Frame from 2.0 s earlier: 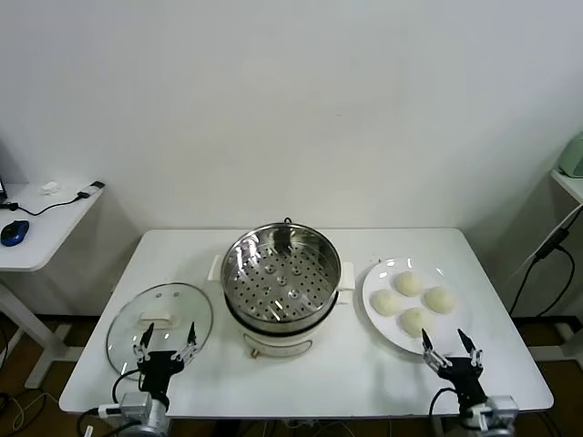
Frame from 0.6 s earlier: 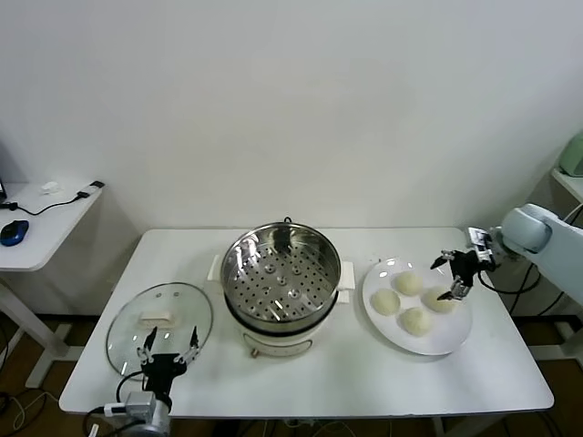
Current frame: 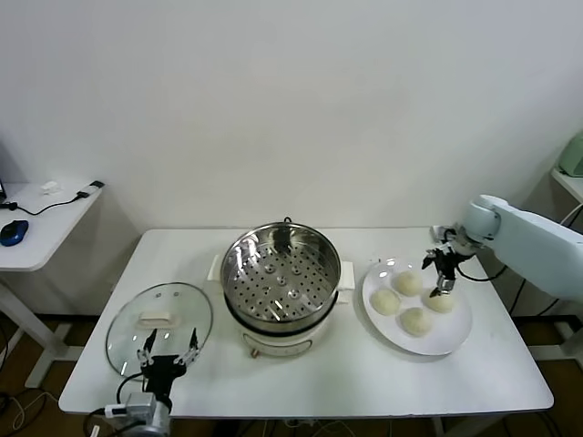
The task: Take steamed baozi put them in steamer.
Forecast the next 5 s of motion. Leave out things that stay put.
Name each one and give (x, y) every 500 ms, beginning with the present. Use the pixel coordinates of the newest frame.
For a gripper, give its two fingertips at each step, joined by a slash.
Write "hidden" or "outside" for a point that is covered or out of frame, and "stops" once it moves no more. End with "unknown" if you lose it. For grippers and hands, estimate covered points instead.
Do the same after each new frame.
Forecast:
white baozi: (409, 283) (409, 283) (408, 283) (405, 264) (344, 221) (320, 230) (300, 243) (281, 254) stops
robot's right gripper: (423, 269)/(430, 297) (413, 270)/(419, 297) (412, 274)/(416, 294) (397, 242)/(404, 262) (318, 215)/(336, 233) (283, 243)/(307, 249) (275, 247)/(297, 252) (271, 241)/(303, 250) (339, 209)/(365, 233) (395, 257)/(405, 289) (393, 281)/(398, 310)

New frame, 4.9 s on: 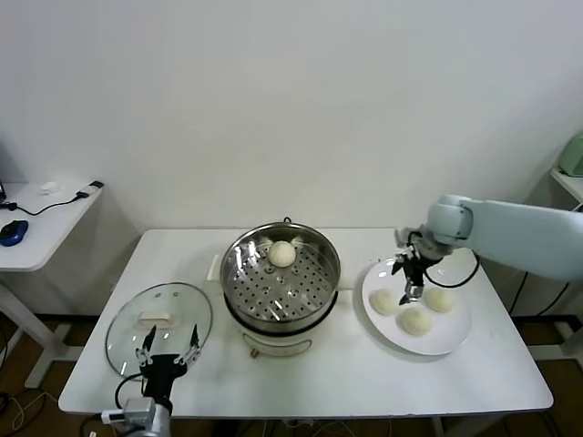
white baozi: (385, 302) (385, 302) (385, 299) (363, 238) (293, 245) (264, 266) (255, 275) stops
robot's right gripper: (394, 279)/(400, 309) (389, 287)/(391, 315) (389, 282)/(392, 302) (359, 217)/(361, 239) (284, 240)/(285, 264) (265, 259)/(265, 282) (258, 262)/(257, 292) (311, 235)/(316, 267) (416, 263)/(425, 296) (425, 296)/(432, 328) (418, 307)/(423, 337)

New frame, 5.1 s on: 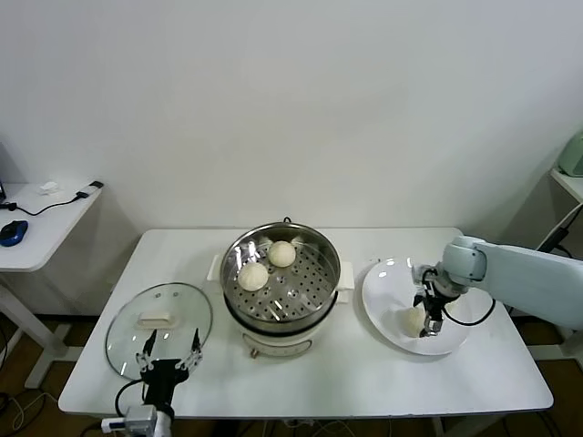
white baozi: (415, 320) (411, 292) (363, 254) (296, 266) (278, 299) (275, 303) stops
robot's right gripper: (418, 309)/(423, 338) (416, 289)/(421, 313) (343, 219)/(358, 242) (276, 273)/(303, 284) (263, 302)/(291, 308) (259, 291)/(296, 300) (350, 219)/(379, 243) (442, 253)/(457, 284) (453, 280)/(462, 310) (443, 285)/(449, 313) (442, 284)/(447, 306)

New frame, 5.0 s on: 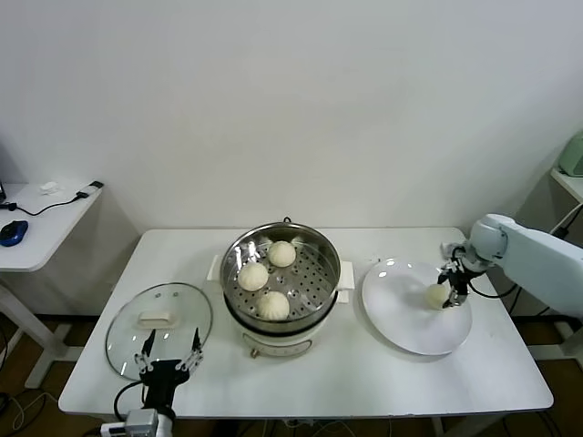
white baozi: (439, 296) (408, 281) (359, 277) (311, 273) (308, 280) stops
robot's left gripper: (155, 330)/(196, 328) (159, 323)/(201, 321) (159, 318)/(201, 315) (155, 318)/(198, 314) (152, 317)/(194, 314) (151, 314)/(194, 311) (150, 308)/(192, 306) (151, 305)/(192, 304) (130, 304)/(173, 307) (133, 311)/(159, 327) (141, 310)/(153, 328)
robot's right gripper: (442, 284)/(447, 306) (407, 231)/(413, 256) (329, 230)/(333, 257) (316, 262)/(319, 288) (310, 263)/(313, 295) (311, 220)/(310, 252) (359, 154)/(337, 180) (418, 182)/(386, 194) (448, 276)/(415, 278) (446, 306)/(412, 305) (445, 312)/(411, 310)

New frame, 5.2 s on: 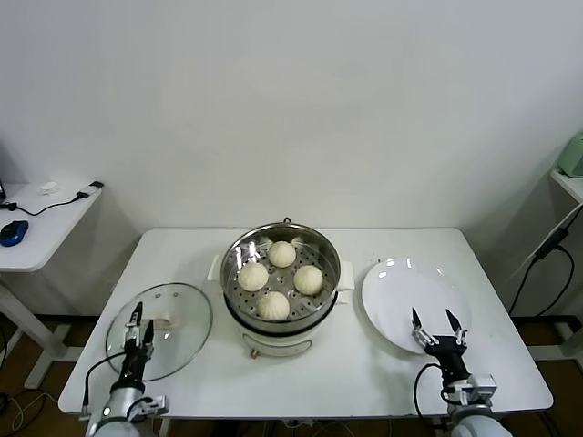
glass lid with white handle: (159, 330) (159, 330) (156, 330) (167, 298) (178, 265) (244, 260) (279, 263) (284, 268) (282, 270) stops
robot's left gripper: (141, 303)/(152, 321) (144, 300)/(151, 314) (149, 306)/(150, 308) (123, 282)/(124, 284) (151, 236)/(153, 238) (229, 233)/(231, 235) (271, 232)/(272, 234) (275, 240)/(275, 243) (273, 243)/(274, 246) (274, 236)/(279, 253) (260, 227)/(286, 253)
robot's right gripper: (445, 313)/(411, 312) (442, 316)/(408, 315) (441, 313)/(406, 313) (446, 308)/(411, 309) (450, 311)/(414, 312) (450, 315)/(414, 316) (460, 317)/(423, 316) (465, 316)/(427, 314) (465, 314)/(427, 312) (459, 312)/(421, 312) (456, 313)/(418, 313)

